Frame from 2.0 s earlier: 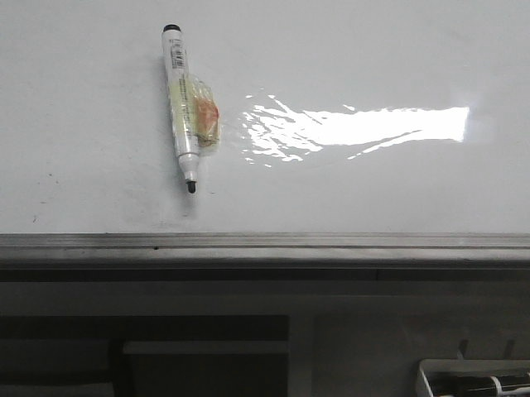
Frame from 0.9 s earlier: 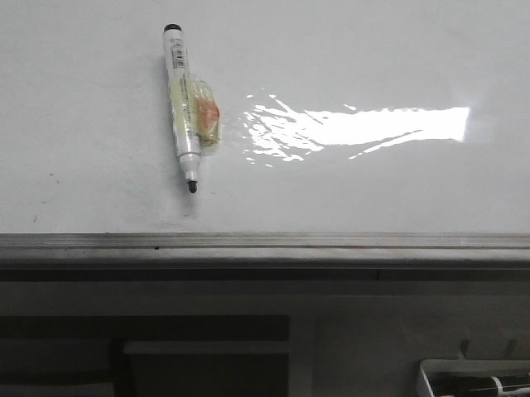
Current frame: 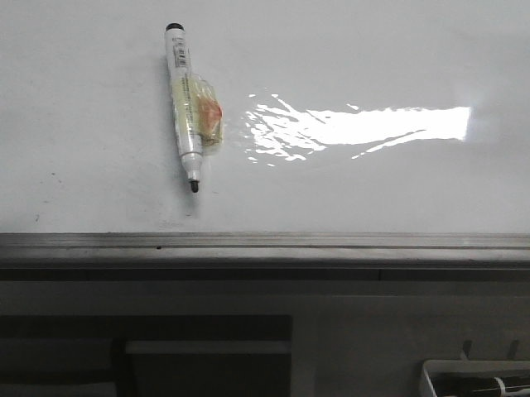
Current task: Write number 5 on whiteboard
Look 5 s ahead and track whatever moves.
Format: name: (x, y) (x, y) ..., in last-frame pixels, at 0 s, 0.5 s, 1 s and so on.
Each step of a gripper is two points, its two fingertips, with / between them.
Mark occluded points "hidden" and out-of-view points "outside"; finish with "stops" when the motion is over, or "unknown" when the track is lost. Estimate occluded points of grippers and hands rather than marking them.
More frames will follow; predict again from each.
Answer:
white marker with taped red magnet: (185, 111) (185, 111) (198, 118) (195, 120) (188, 120) (185, 120) (185, 120) (176, 135) (247, 81) (373, 31) (372, 2)
left gripper: outside (150, 118)/(101, 144) (215, 150)/(174, 160) (173, 189)/(157, 156) (144, 204)/(138, 148) (141, 203)/(136, 145) (141, 203)/(136, 145) (137, 205)/(132, 149) outside outside outside
right gripper: outside outside outside (526, 35)/(528, 50) (408, 15)/(431, 20) (186, 93)/(244, 95) (152, 91)/(219, 103) (180, 124)/(207, 120) (260, 62)/(283, 64) (406, 7)/(424, 8) outside

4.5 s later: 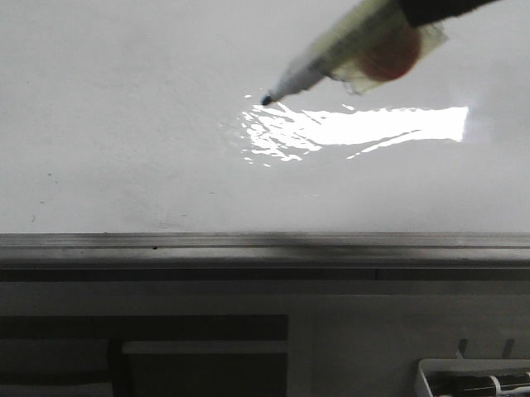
white marker with taped red magnet: (373, 31) (372, 2) (338, 50) (336, 56) (337, 98) (364, 100) (369, 112) (316, 79) (328, 70) (352, 65) (401, 52)
right gripper: (406, 7)/(424, 8) outside (344, 36)/(360, 37) (340, 44)/(357, 44) (340, 88)/(358, 85) (369, 89)/(384, 87) (375, 99)/(391, 95) (318, 66)/(336, 64) (331, 57)/(349, 55) (357, 51)/(375, 50) (409, 38)/(427, 36)

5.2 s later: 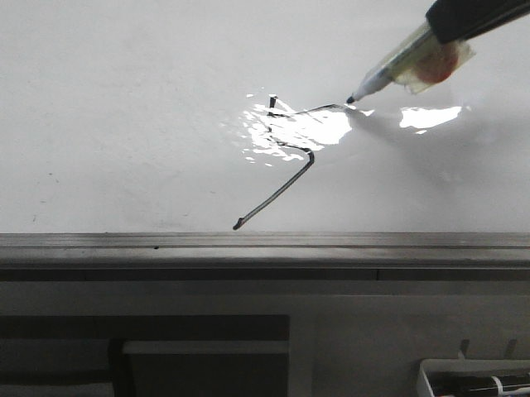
white marker with taped red magnet: (425, 43) (407, 21) (351, 64) (282, 90) (256, 103) (266, 87) (253, 65) (247, 61) (231, 59) (171, 64) (150, 79)
left gripper: outside (31, 131)/(33, 73) (125, 141)/(120, 101) (180, 146)/(182, 113) (168, 143)/(189, 102) (190, 132)/(187, 76) (210, 146)/(191, 92) (212, 144)/(190, 93) (206, 131)/(184, 89) (173, 111)/(144, 103) (170, 112)/(126, 122)
right gripper: (434, 29)/(451, 27) (489, 10)/(507, 7) (391, 42)/(406, 25) (309, 71)/(322, 43) (279, 84)/(292, 52) (288, 74)/(302, 49) (276, 42)/(297, 27) (269, 29)/(291, 18) (263, 23)/(286, 12) outside outside

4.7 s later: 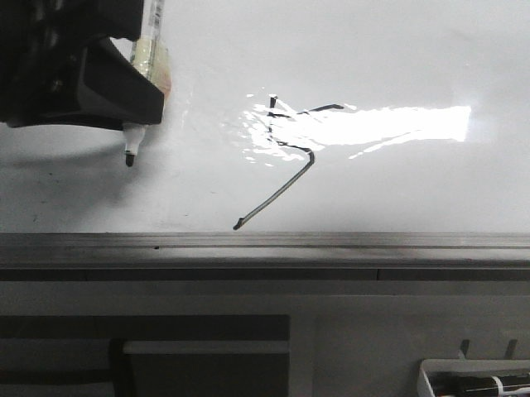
white marker with taped red magnet: (147, 69) (152, 85) (156, 101) (160, 117) stops
left gripper: (157, 109)/(124, 114) (178, 115)/(128, 127) (199, 120)/(131, 139) (219, 126)/(134, 151) outside outside outside outside outside outside outside

